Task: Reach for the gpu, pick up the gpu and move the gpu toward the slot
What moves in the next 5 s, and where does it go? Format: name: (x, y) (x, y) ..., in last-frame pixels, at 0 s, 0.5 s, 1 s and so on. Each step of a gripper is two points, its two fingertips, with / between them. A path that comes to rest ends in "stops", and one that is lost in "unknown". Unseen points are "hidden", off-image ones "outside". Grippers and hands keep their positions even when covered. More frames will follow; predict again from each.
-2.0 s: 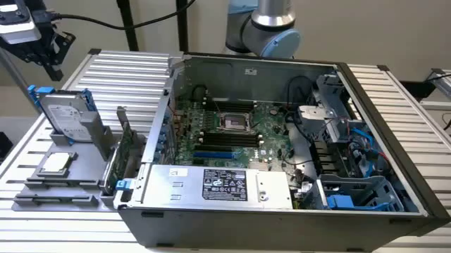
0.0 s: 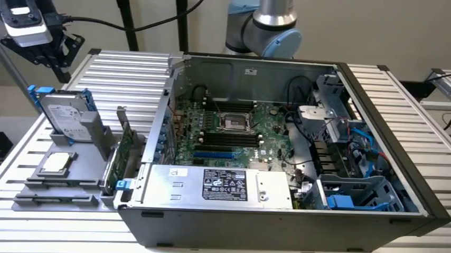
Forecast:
black robot gripper: (62, 82)/(68, 80) (72, 86)/(78, 84) (79, 90)/(85, 88) (81, 96)/(87, 94) (84, 102)/(90, 100) (86, 107)/(93, 105) (89, 113)/(95, 111) (91, 120)/(97, 118) (94, 124)/(100, 122) stops

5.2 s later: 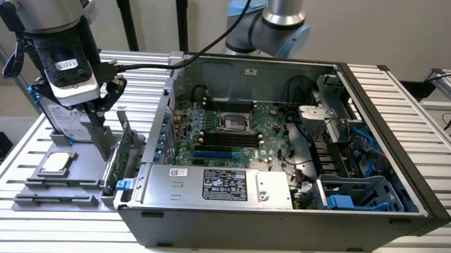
black robot gripper: (97, 126)/(102, 124) (96, 126)/(103, 124) (91, 126)/(107, 126) (87, 127)/(109, 128) (86, 129)/(108, 130) (88, 133)/(109, 134) (90, 136)/(111, 137) (92, 140)/(113, 141) (94, 144)/(115, 144) (98, 147)/(118, 148) (102, 151)/(122, 152)

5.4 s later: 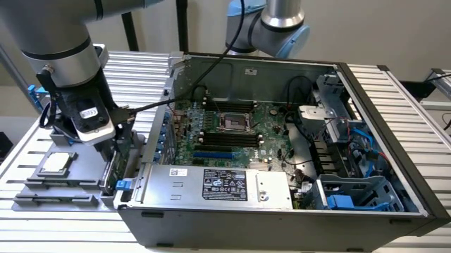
black robot gripper: (105, 155)/(124, 155) (107, 156)/(126, 156) (109, 158)/(127, 156) (110, 158)/(128, 157) (111, 159)/(128, 157) (110, 159)/(127, 157) (109, 159)/(126, 157) (111, 157)/(123, 156) stops

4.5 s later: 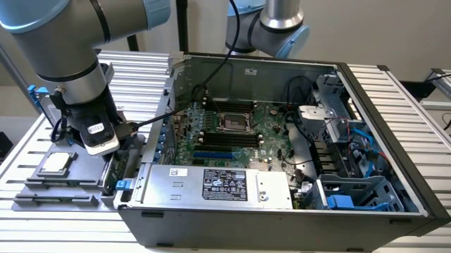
green graphics card: (118, 157) (118, 157) (118, 156) (116, 155) (115, 154) (113, 150) (110, 145) (109, 140) (109, 134) (112, 128) (116, 121)
black robot gripper: (114, 156)/(120, 156) (114, 156)/(120, 156) (114, 155)/(119, 155) (113, 154)/(119, 154) (112, 151)/(117, 151) (109, 146)/(115, 146) (106, 140)/(113, 140) (104, 133)/(111, 134) (103, 125)/(111, 127) (106, 117)/(116, 119) (109, 108)/(120, 110)

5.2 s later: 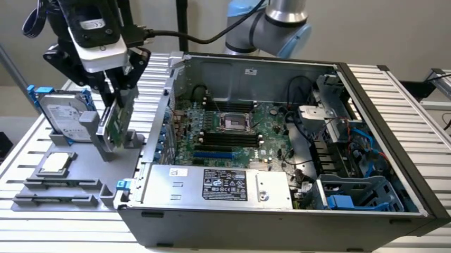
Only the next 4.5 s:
green graphics card: (118, 118) (131, 114) (144, 109) (157, 105) (171, 102) (185, 103) (200, 103) (215, 103) (229, 103) (242, 104)
black robot gripper: (110, 105)/(121, 107) (124, 100)/(136, 102) (138, 95)/(151, 97) (152, 91)/(165, 92) (166, 88)/(179, 89) (180, 88)/(192, 89) (196, 89)/(207, 90) (211, 91)/(222, 91) (225, 92)/(236, 92) (237, 93)/(249, 94)

